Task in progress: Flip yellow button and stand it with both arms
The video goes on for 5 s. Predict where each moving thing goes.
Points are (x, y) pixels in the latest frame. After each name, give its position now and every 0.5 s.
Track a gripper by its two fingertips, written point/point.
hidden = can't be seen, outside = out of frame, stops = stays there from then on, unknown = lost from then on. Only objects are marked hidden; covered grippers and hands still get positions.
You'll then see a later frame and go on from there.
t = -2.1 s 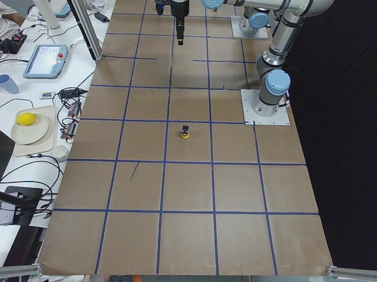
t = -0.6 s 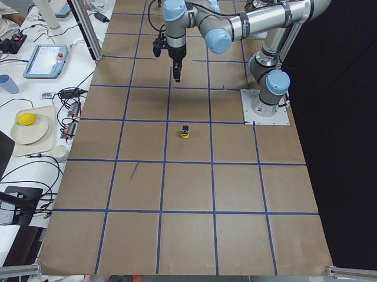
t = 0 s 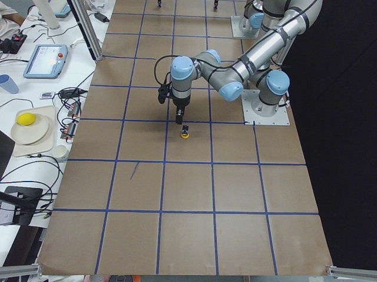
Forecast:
yellow push button with black body: (185, 132) (185, 132) (185, 132) (185, 132) (185, 132) (185, 132) (185, 132) (184, 128) (183, 115) (182, 81) (182, 59)
robot's left gripper: (180, 123)/(182, 109) (182, 138)/(186, 124) (182, 138)/(186, 124) (182, 138)/(186, 124) (183, 138)/(186, 124) (183, 138)/(186, 125) (183, 137)/(186, 125) (184, 134)/(185, 128) (182, 117)/(184, 111) (180, 83)/(181, 76) (181, 47)/(181, 39)

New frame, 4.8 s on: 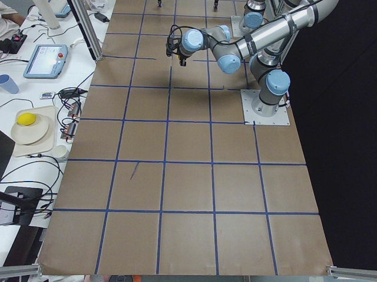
robot's left gripper: (181, 60)/(181, 52) (181, 25)/(181, 16) (186, 7)/outside outside outside outside outside outside outside (189, 1)/outside (187, 7)/outside

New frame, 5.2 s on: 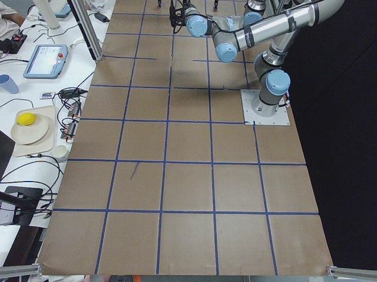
robot's left gripper: (184, 17)/outside (177, 34)/(174, 17) (173, 45)/(170, 31) (178, 47)/(178, 37) (180, 47)/(182, 36) (180, 47)/(181, 34) (180, 47)/(180, 33) (183, 50)/(184, 38) stops
robot's right gripper: outside outside outside outside outside (177, 1)/outside stops

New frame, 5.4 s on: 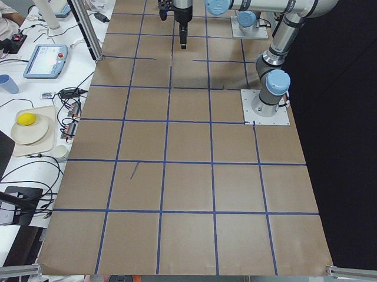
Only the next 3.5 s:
robot's right gripper: (176, 0)/outside outside outside outside outside outside stops

